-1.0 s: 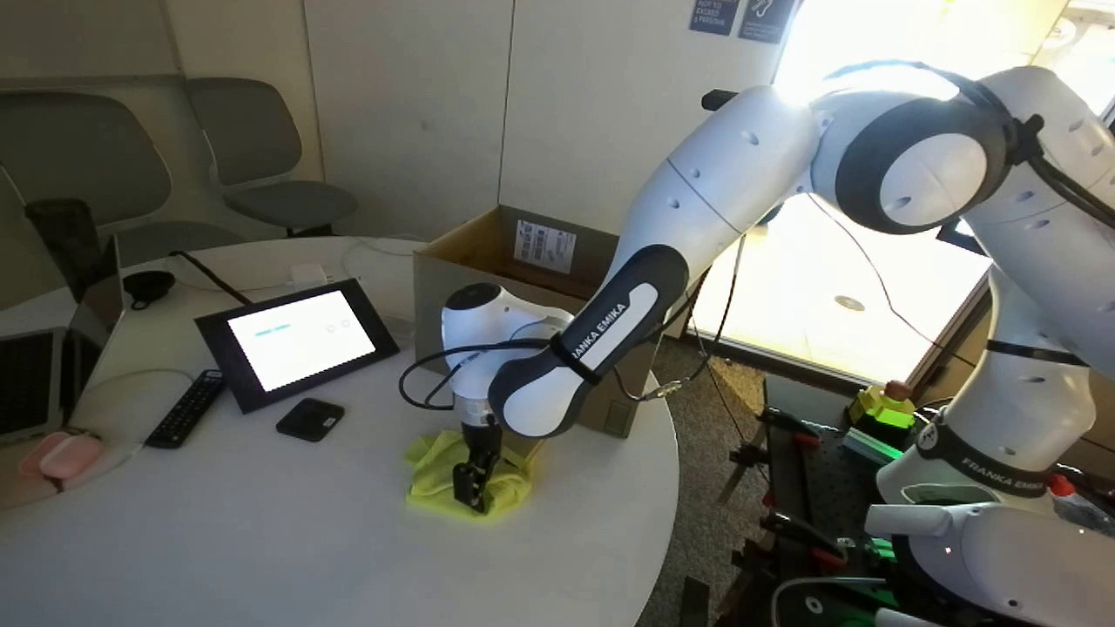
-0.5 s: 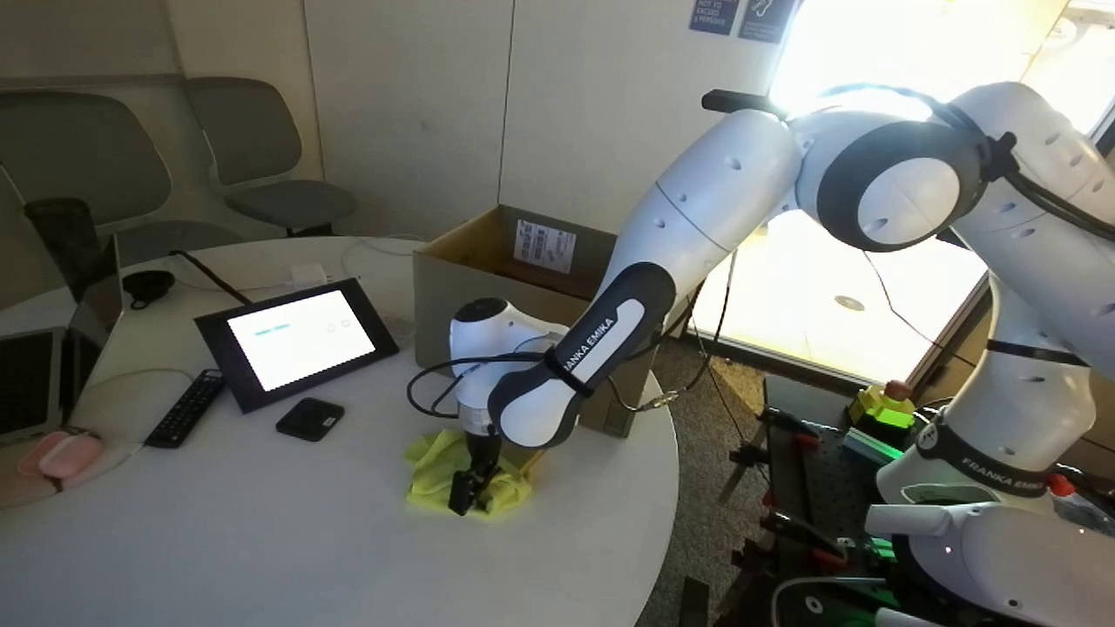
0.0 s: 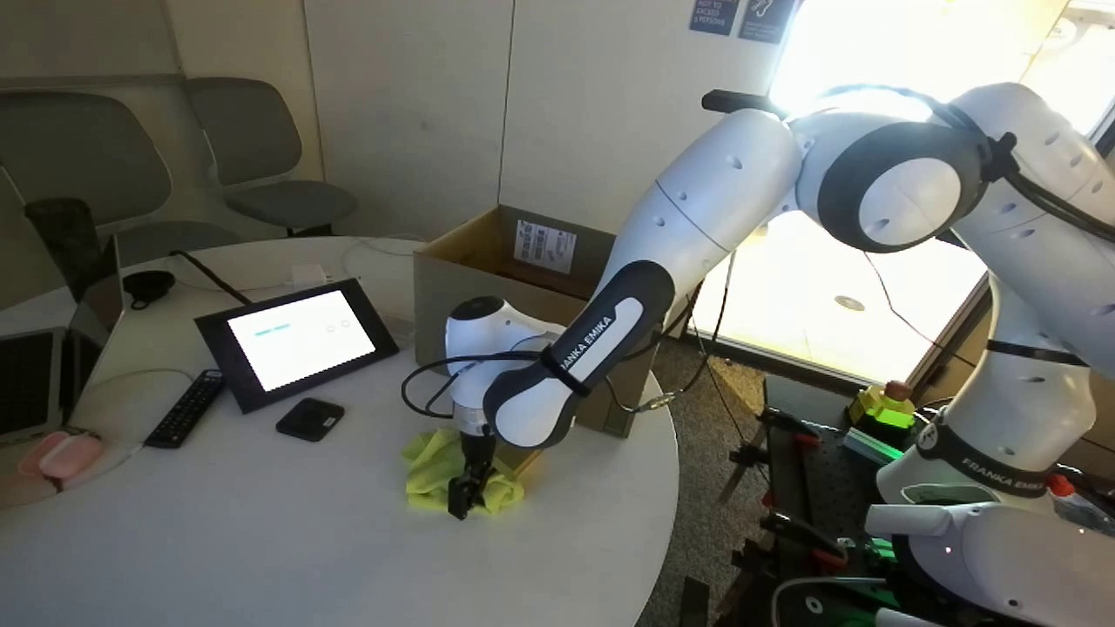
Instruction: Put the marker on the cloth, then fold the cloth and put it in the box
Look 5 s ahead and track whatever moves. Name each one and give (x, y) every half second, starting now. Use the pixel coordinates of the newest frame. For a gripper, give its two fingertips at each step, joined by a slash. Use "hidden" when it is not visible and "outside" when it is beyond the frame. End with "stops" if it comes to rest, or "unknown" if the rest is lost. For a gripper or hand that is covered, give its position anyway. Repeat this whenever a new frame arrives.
yellow-green cloth: (462, 472) (452, 462) (410, 391) (427, 285) (498, 256) (580, 248) (625, 272) hidden hidden hidden hidden
gripper: (500, 494)/(483, 512) (478, 492)/(476, 494) (439, 422)/(435, 425) (447, 317)/(443, 318) (522, 231)/(517, 232) (595, 239)/(590, 239) (622, 270)/(606, 272) (640, 277)/(597, 283) (626, 269)/(576, 275) (601, 238)/(542, 245) (596, 205)/(530, 214)

